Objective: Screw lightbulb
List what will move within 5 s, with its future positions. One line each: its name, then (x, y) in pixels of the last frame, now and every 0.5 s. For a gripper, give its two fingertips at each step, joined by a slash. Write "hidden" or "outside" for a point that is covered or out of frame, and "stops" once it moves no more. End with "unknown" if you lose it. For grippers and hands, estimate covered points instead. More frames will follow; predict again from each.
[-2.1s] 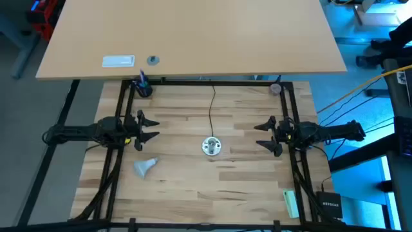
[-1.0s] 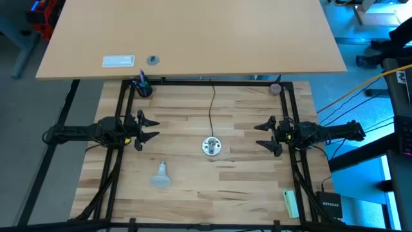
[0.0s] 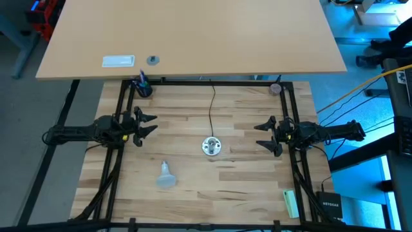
white light bulb: (166, 177) (160, 177) (152, 175) (146, 169) (144, 163) (142, 160) (142, 160) (141, 163) (141, 164) (139, 163) (152, 155)
robot's left gripper: (157, 118)/(158, 126) (151, 112)/(149, 118) (147, 105)/(146, 112) (166, 116)/(169, 124) (162, 138)/(166, 145) (148, 145)/(151, 152) (146, 153)/(147, 161) (144, 156)/(147, 164) (147, 156)/(148, 164) (146, 159)/(148, 164) (160, 149)/(161, 154)

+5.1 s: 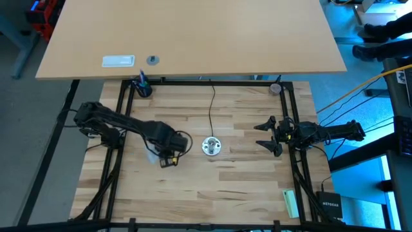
white light bulb: (156, 153) (179, 146) (202, 139) (221, 133) (221, 132) (222, 135) (222, 138) (222, 140) (222, 139) (220, 138) (218, 137)
robot's left gripper: (166, 145)/(167, 151) (208, 137)/(208, 143) (224, 133)/(224, 140) (222, 124)/(223, 130) (222, 123)/(223, 130) (223, 127)/(224, 133) (225, 129)/(226, 135) (223, 128)/(224, 138) (218, 124)/(222, 133) (215, 124)/(220, 132) (216, 124)/(218, 129)
robot's right gripper: (255, 142)/(254, 128) (255, 142)/(254, 128) (256, 140)/(254, 128) (260, 130)/(257, 118) (238, 137)/(237, 123) (222, 142)/(222, 127) (216, 141)/(217, 130) (217, 140)/(218, 133) (218, 135)/(220, 128) stops

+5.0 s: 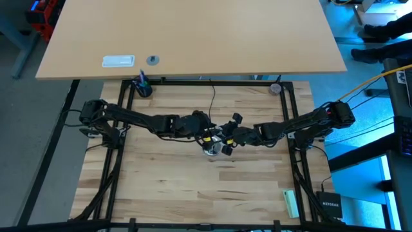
white light bulb: (218, 137) (222, 132) (223, 120) (220, 111) (222, 118) (224, 118) (224, 119) (222, 122) (216, 127) (214, 140) (213, 137)
robot's left gripper: (216, 124)/(218, 129) (216, 126)/(218, 129) (213, 118)/(214, 122) (204, 111)/(205, 115) (205, 123)/(206, 127) (211, 124)/(212, 128) (213, 124)/(214, 128) (214, 127)/(214, 131) (207, 125)/(209, 137) (194, 130)/(195, 142) (196, 128)/(197, 140)
robot's right gripper: (216, 135)/(218, 129) (218, 138)/(221, 127) (237, 131)/(241, 119) (229, 135)/(230, 125) (225, 127)/(228, 114) (221, 127)/(224, 113) (213, 130)/(215, 116) (211, 129)/(212, 119) (209, 133)/(210, 125) (209, 148)/(208, 141) (208, 143)/(207, 136)

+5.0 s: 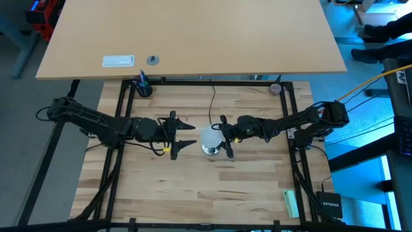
robot's left gripper: (196, 128)/(197, 140) (198, 131)/(200, 142) (204, 134)/(206, 144) (210, 133)/(212, 142) (210, 128)/(214, 138) (208, 124)/(212, 133) (215, 127)/(218, 137) (215, 129)/(217, 136) (214, 129)/(216, 135) stops
robot's right gripper: (208, 143)/(207, 136) (211, 141)/(210, 134) (209, 142)/(208, 136) (209, 141)/(208, 135) (209, 141)/(208, 135) (209, 141)/(208, 134) (208, 144)/(207, 137) (208, 144)/(206, 136) (209, 145)/(207, 134) (218, 137)/(217, 126) (216, 133)/(216, 127)

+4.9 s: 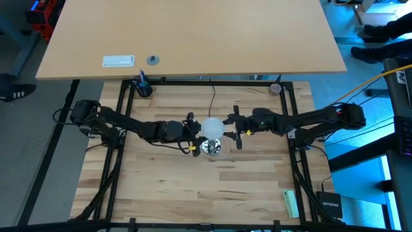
robot's right gripper: (217, 133)/(217, 125) (216, 131)/(216, 130) (213, 134)/(213, 134) (212, 134)/(212, 133) (213, 134)/(213, 134) (220, 130)/(220, 129) (216, 130)/(216, 130) (220, 128)/(220, 127) (219, 134)/(219, 128) (210, 138)/(209, 126) (211, 137)/(209, 125)

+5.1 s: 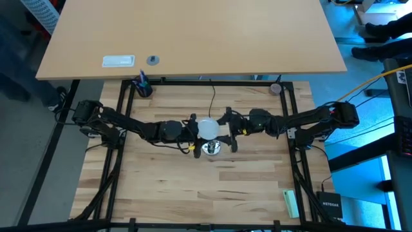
white light bulb: (208, 130) (207, 134) (207, 133) (206, 133) (205, 133) (205, 132) (207, 133) (213, 135) stops
robot's right gripper: (210, 134)/(209, 122) (203, 141)/(202, 129) (203, 139)/(202, 131) (202, 139)/(202, 131) (203, 140)/(202, 131) (203, 140)/(202, 132) (212, 138)/(212, 128) (224, 137)/(224, 125) (224, 138)/(224, 126) (224, 136)/(224, 125) (224, 134)/(223, 122)

